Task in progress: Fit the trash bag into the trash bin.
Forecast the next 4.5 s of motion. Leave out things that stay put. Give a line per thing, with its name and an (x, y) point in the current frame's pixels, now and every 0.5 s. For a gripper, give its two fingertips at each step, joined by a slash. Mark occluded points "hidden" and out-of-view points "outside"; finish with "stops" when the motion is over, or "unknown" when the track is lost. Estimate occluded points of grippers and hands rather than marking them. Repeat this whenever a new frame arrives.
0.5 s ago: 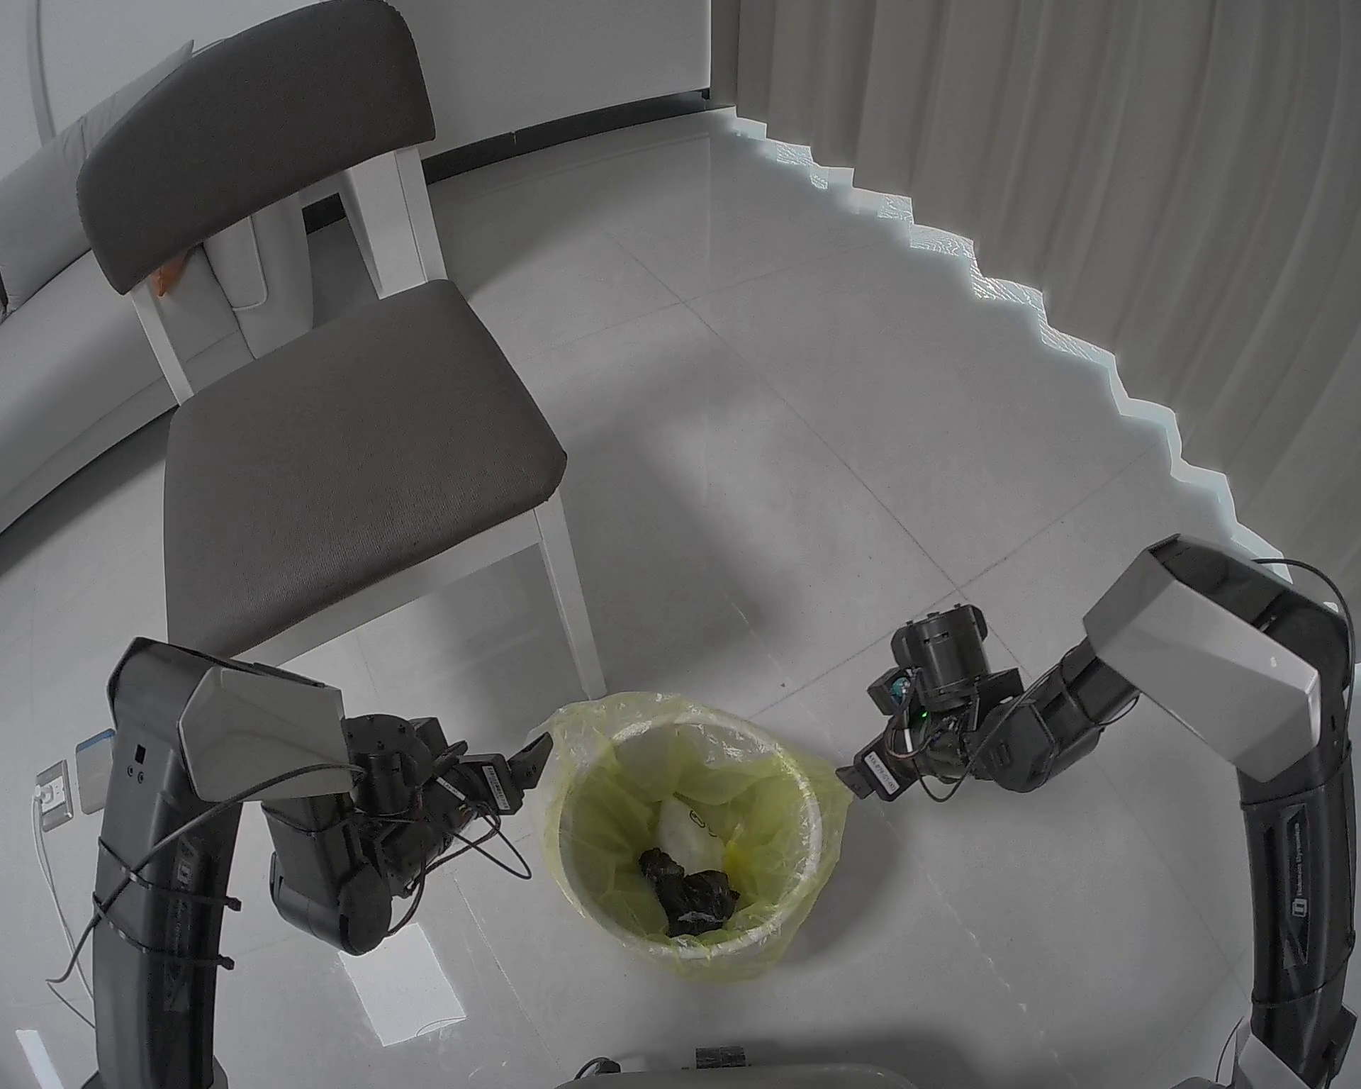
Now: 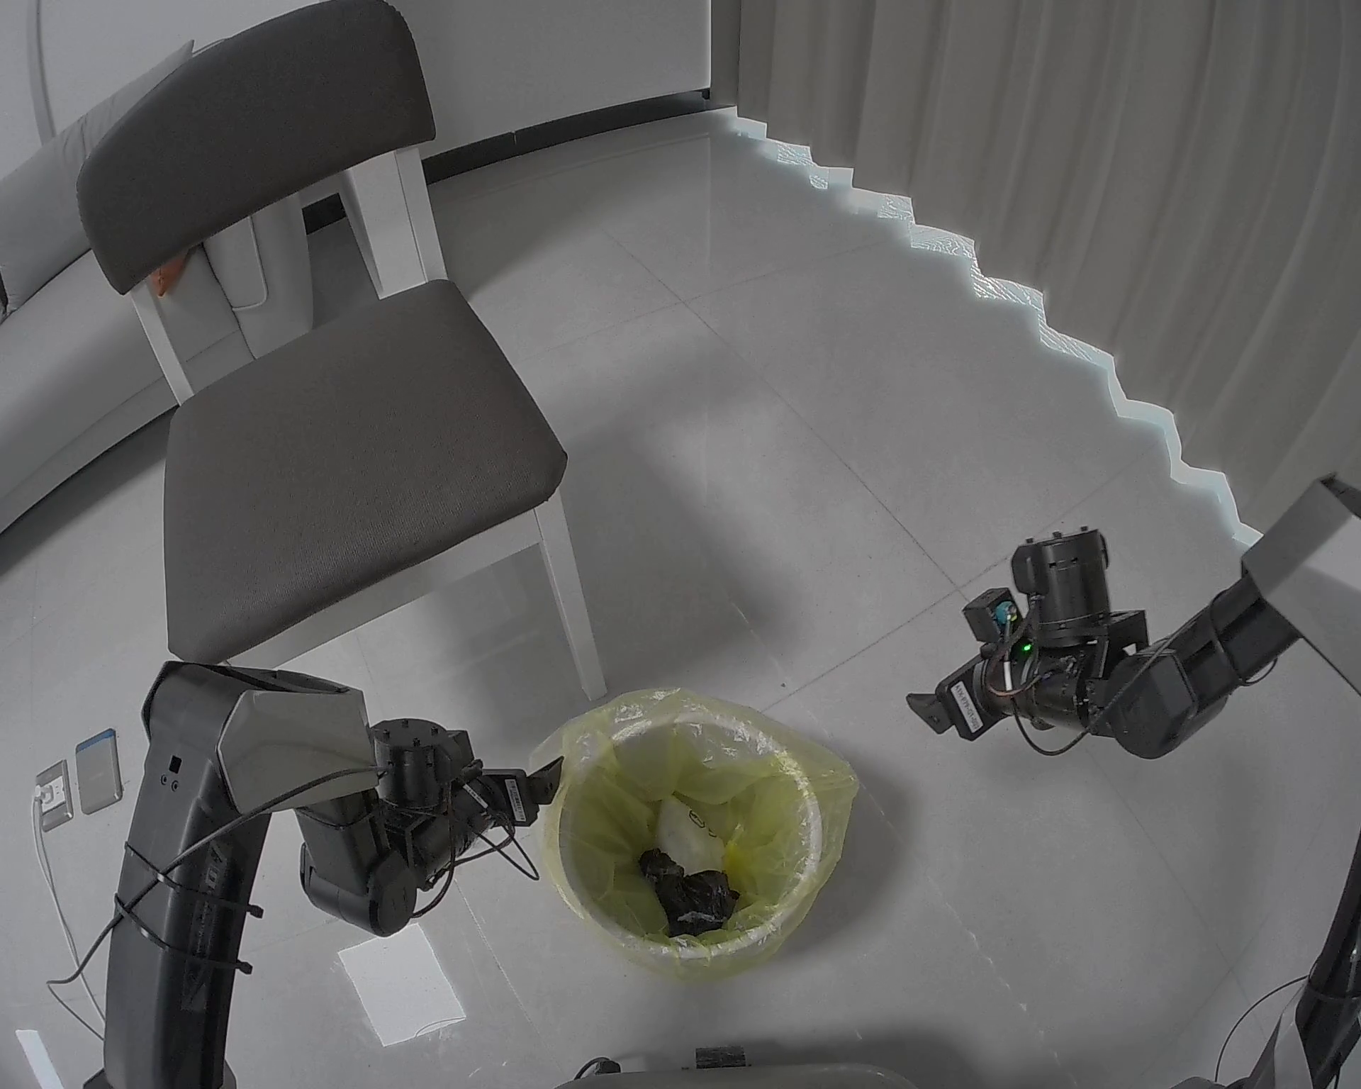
robot's left gripper: (485, 768)/(565, 769) (428, 724)/(508, 719) (336, 659)/(416, 638) (247, 618)/(328, 597) (185, 615)/(261, 601) (135, 684)/(207, 680) (58, 808)/(120, 829) outside/(9, 866) outside/(57, 901) (24, 899)/(103, 913)
robot's right gripper: (916, 697)/(999, 640) (1036, 624)/(1130, 577) (1245, 633)/(1332, 598) (1326, 837)/outside (1328, 909)/outside (1302, 922)/outside (1297, 905)/outside (1314, 880)/outside (1317, 878)/outside (1293, 902)/outside

